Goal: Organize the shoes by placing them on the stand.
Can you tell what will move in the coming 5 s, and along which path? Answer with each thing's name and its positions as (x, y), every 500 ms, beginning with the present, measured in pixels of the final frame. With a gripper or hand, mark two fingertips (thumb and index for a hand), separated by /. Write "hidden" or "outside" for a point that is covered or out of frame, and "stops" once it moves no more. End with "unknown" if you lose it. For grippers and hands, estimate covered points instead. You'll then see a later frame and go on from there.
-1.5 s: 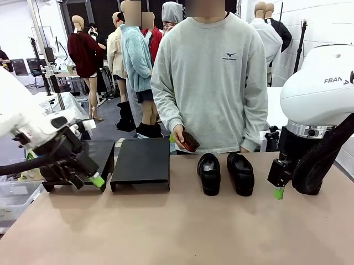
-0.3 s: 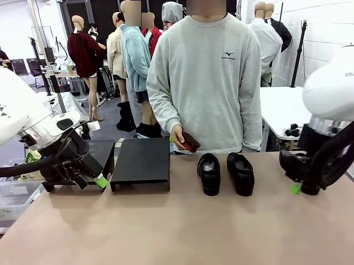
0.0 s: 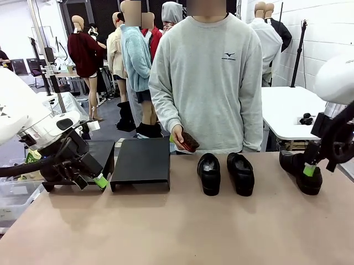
black leather loafer: (241, 174) (241, 174) (241, 174) (241, 174) (240, 172) (229, 145) (212, 102) (207, 99) (204, 99) (203, 105) (204, 107)
red-brown shoe brush: (189, 142) (189, 141) (190, 140) (190, 140) (189, 140) (189, 140) (190, 140) (190, 141) (188, 142) (188, 137) (183, 91)
hand on the left: (182, 142)/(184, 149) (183, 141)/(185, 148) (184, 140)/(186, 147) (184, 140)/(185, 146) (183, 139)/(185, 146) (183, 140)/(185, 147) (184, 140)/(186, 147) (184, 141)/(186, 148) (181, 141)/(184, 149) (181, 137)/(184, 145) (179, 92)/(188, 98)
hand on the right: outside outside (237, 146)/(230, 145) (235, 153)/(240, 156) (233, 151)/(236, 154) (227, 128)/(225, 135) (219, 93)/(211, 105) (215, 91)/(207, 103) (211, 91)/(204, 104) (211, 94)/(206, 108) (212, 97)/(206, 109)
robot's right gripper: (330, 173)/(308, 176) (311, 148)/(293, 151) (290, 148)/(271, 150) (292, 150)/(273, 150) (291, 150)/(272, 150) (291, 150)/(272, 150) (291, 150)/(272, 150) (295, 150)/(275, 151) (303, 160)/(280, 160) (306, 167)/(283, 167) (304, 169)/(282, 169)

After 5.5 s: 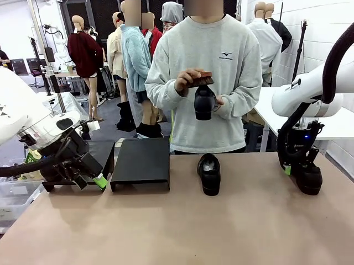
black strap dress shoe: (301, 172) (301, 172) (305, 160) (306, 160) (305, 163) (287, 167) (243, 189) (223, 206) (206, 220) (201, 226) (200, 229)
black leather loafer: (205, 102) (210, 99) (205, 100) (207, 103) (210, 105) (210, 105) (212, 105) (211, 104) stops
red-brown shoe brush: (199, 79) (205, 83) (201, 78) (205, 78) (208, 80) (204, 84) (202, 80) (199, 88) (199, 92) (196, 89) (196, 92)
hand on the left: (190, 81)/(202, 71) (199, 85)/(211, 79) (192, 79)/(206, 72) (196, 79)/(209, 72) (200, 82)/(211, 76) (195, 84)/(206, 81) (195, 81)/(207, 79) (193, 90)/(205, 87) (192, 95)/(204, 90) (189, 91)/(198, 83) (189, 93)/(198, 86)
hand on the right: (216, 99)/(207, 109) (221, 98)/(200, 107) (217, 98)/(203, 107) (218, 98)/(202, 107) stops
robot's right gripper: (300, 174)/(288, 174) (297, 176)/(296, 176) (299, 167)/(298, 167) (301, 156)/(300, 156) (303, 162)/(301, 162) (282, 166)/(281, 166) (230, 190)/(229, 190) (208, 212)/(207, 212) (197, 222)/(196, 222) (190, 224)/(188, 224) (200, 225)/(183, 225)

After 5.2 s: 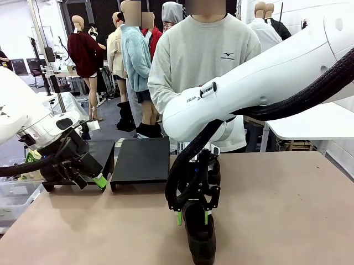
black leather loafer: (208, 105) (207, 104) (207, 103) (207, 102) (207, 101) (207, 100) (207, 100) (208, 101) (209, 101) (212, 106) (213, 110)
red-brown shoe brush: (199, 93) (199, 94) (198, 95) (204, 94) (211, 93) (218, 92) (220, 91) (220, 91) (220, 91) (220, 87) (218, 88)
hand on the left: (192, 95)/(203, 89) (192, 96)/(203, 91) (191, 96)/(203, 92) (197, 93)/(209, 91) (204, 89)/(217, 90) (211, 84)/(225, 89) (213, 83)/(226, 88) (213, 82)/(226, 87) (213, 81)/(225, 87) (213, 81)/(227, 85) (211, 83)/(223, 88)
robot's left gripper: (103, 186)/(85, 187) (103, 186)/(85, 187) (103, 186)/(85, 187) (103, 186)/(85, 187) (103, 186)/(85, 187) (108, 189)/(90, 188) (165, 206)/(141, 202) (178, 209)/(152, 205) (187, 204)/(158, 201) (189, 214)/(159, 211) (195, 227)/(164, 226)
robot's right gripper: (204, 224)/(181, 224) (207, 218)/(176, 221) (208, 218)/(176, 220) (209, 211)/(177, 213) (270, 175)/(241, 177) (309, 181)/(286, 183) (306, 181)/(282, 184) stops

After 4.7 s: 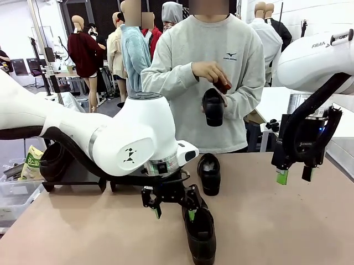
black strap dress shoe: (200, 229) (200, 229) (200, 229) (200, 229) (201, 230) (198, 225) (168, 198) (109, 149) (72, 122) (75, 128) (82, 136)
black leather loafer: (213, 107) (213, 112) (213, 110) (215, 106) (213, 100) (215, 97) (215, 96) (216, 96) (216, 97) (216, 101) (218, 105)
red-brown shoe brush: (221, 84) (215, 90) (213, 70) (199, 68) (206, 89) (200, 104) (196, 107) (199, 113) (200, 89) (199, 81) (197, 128)
hand on the left: (213, 81)/(228, 83) (209, 85)/(220, 91) (206, 66)/(218, 67) (190, 63)/(195, 67) (202, 78)/(207, 82) (194, 95)/(199, 99) (189, 98)/(193, 104) (193, 104)/(197, 110) (195, 81)/(198, 87) (194, 74)/(198, 81) (191, 121)/(196, 130)
hand on the right: (222, 97)/(203, 109) (222, 99)/(202, 113) (223, 99)/(203, 112) (225, 98)/(204, 109) (225, 97)/(205, 105) (227, 97)/(207, 103) (228, 97)/(207, 102) (229, 97)/(207, 102) (229, 97)/(206, 103) (228, 98)/(205, 105) (229, 98)/(207, 109)
robot's left gripper: (191, 219)/(161, 216) (194, 233)/(163, 232) (198, 247)/(167, 246) (199, 247)/(176, 244) (193, 247)/(183, 246) (187, 245)/(185, 245) (161, 204)/(159, 204) (79, 143)/(78, 143) (54, 146)/(53, 145) (58, 148)/(57, 148) (71, 151)/(70, 151)

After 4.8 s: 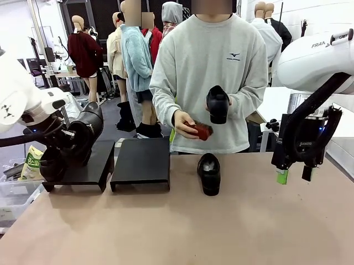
black strap dress shoe: (81, 134) (83, 140) (85, 145) (86, 151) (88, 152) (88, 154) stops
black leather loafer: (218, 104) (218, 107) (219, 109) (219, 110) (217, 109) (217, 108) (216, 104) (212, 104) (221, 111) (230, 118) (240, 136)
red-brown shoe brush: (200, 130) (193, 125) (186, 120) (179, 115) (172, 109) (177, 109) (210, 127) (177, 113) (179, 116) (180, 119) (185, 120)
hand on the left: (194, 123)/(198, 131) (188, 119)/(193, 129) (182, 114)/(188, 126) (177, 111)/(182, 123) (177, 109)/(176, 118) (184, 112)/(180, 118) (206, 125)/(211, 133) (182, 112)/(179, 120) (179, 114)/(179, 124) (175, 116)/(179, 127) (179, 117)/(183, 128)
hand on the right: (229, 98)/(206, 108) (229, 98)/(209, 109) (229, 99)/(212, 110) (228, 99)/(214, 111) (227, 98)/(213, 110) (227, 98)/(211, 110) (228, 98)/(208, 108) (225, 97)/(212, 108) (227, 99)/(213, 110) (230, 100)/(215, 112) (232, 117)/(223, 128)
robot's left gripper: (68, 153)/(67, 153) (73, 154)/(71, 154) (78, 161)/(77, 162) (78, 165)/(77, 165) (79, 167)/(78, 167) (81, 168)/(78, 168) (87, 164)/(74, 166) (91, 154)/(69, 156) (91, 155)/(69, 157) (91, 155)/(69, 157) (92, 151)/(71, 152)

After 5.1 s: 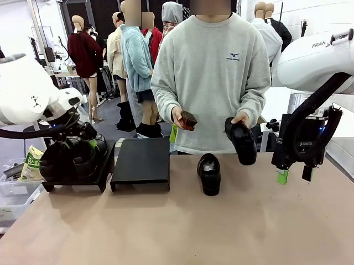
black leather loafer: (242, 141) (239, 163) (240, 171) stops
red-brown shoe brush: (186, 120) (190, 122) (192, 123) (194, 123) (194, 124) (193, 125) (192, 124) (192, 124) hidden hidden hidden
hand on the left: (180, 118)/(184, 129) (183, 120)/(186, 130) (185, 121)/(188, 131) (187, 121)/(189, 130) (187, 122)/(189, 131) (186, 122)/(189, 132) (185, 122)/(188, 130) (184, 121)/(187, 129) outside outside outside
hand on the right: (232, 121)/(225, 131) (234, 143)/(239, 150) (234, 151)/(244, 158) (234, 154)/(245, 159) (237, 153)/(246, 157) (240, 151)/(247, 155) outside outside outside outside outside
robot's left gripper: (94, 147)/(72, 147) (100, 151)/(78, 147) (118, 197)/(96, 196) (120, 193)/(97, 191) (119, 196)/(97, 195) stops
robot's right gripper: (306, 181)/(282, 183) (306, 181)/(282, 183) (306, 181)/(282, 183) (306, 181)/(282, 183) (304, 180)/(280, 182) (271, 156)/(249, 161) (223, 155)/(205, 160) (205, 157)/(187, 160) (204, 164)/(185, 166) (207, 163)/(186, 166) (208, 168)/(186, 171)

